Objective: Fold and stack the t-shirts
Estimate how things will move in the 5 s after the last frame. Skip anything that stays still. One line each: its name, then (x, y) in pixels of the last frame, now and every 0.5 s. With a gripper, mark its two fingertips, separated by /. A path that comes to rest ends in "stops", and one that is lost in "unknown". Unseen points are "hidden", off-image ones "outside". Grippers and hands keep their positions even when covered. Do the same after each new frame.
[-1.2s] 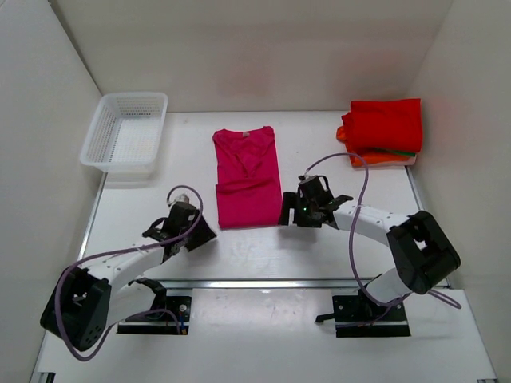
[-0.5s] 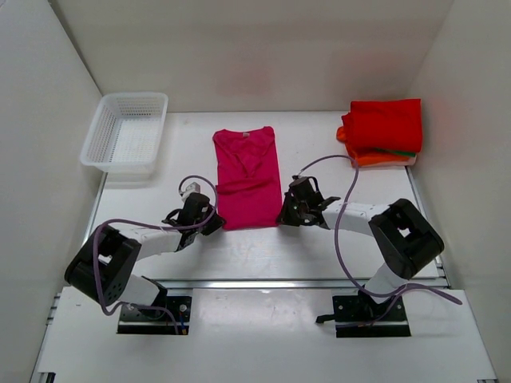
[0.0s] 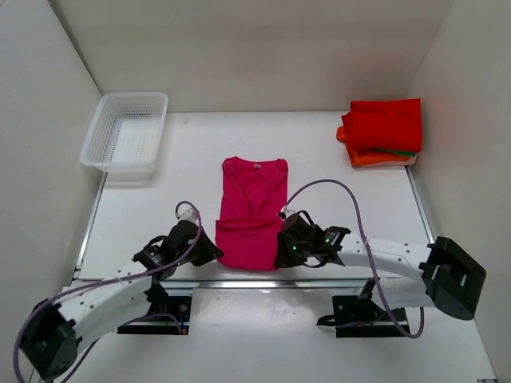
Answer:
magenta t-shirt: (252, 215) (255, 204) (258, 191) (261, 180) (263, 173) (263, 173) (263, 174) (263, 174) (277, 162) (304, 141) (345, 117)
robot's left gripper: (222, 252)/(222, 252) (220, 217)/(220, 217) (220, 175)/(220, 175) (231, 155)/(233, 153) (210, 142)/(212, 136) (256, 144)/(257, 140) (231, 169)/(233, 164) (232, 169)/(233, 164) (226, 159)/(227, 154) stops
robot's right gripper: (275, 264)/(275, 264) (291, 221)/(291, 221) (286, 179)/(286, 179) (288, 156)/(288, 156) (290, 129)/(304, 132) (293, 152)/(307, 156) (274, 162)/(292, 165) (272, 167)/(272, 167) (285, 152)/(286, 152) (305, 133)/(306, 133) (368, 93)/(369, 93)

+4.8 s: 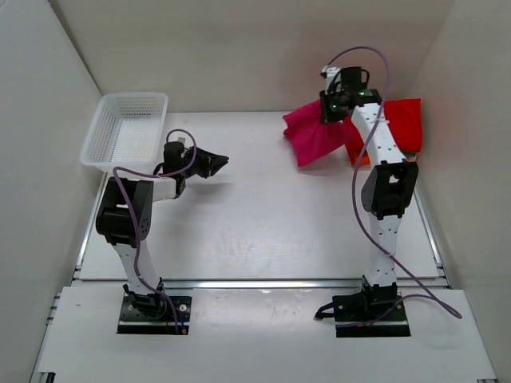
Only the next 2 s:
magenta t-shirt: (318, 132) (374, 101) (374, 116) (372, 120) (372, 120)
robot's left gripper: (227, 161)/(227, 157) (227, 163)/(228, 159) (227, 169)/(228, 164) (223, 185)/(236, 168) (179, 205)/(203, 198)
robot's right gripper: (324, 118)/(325, 118) (393, 84)/(394, 84) (388, 121)/(389, 121) (391, 91)/(422, 89) (325, 177)/(352, 174)

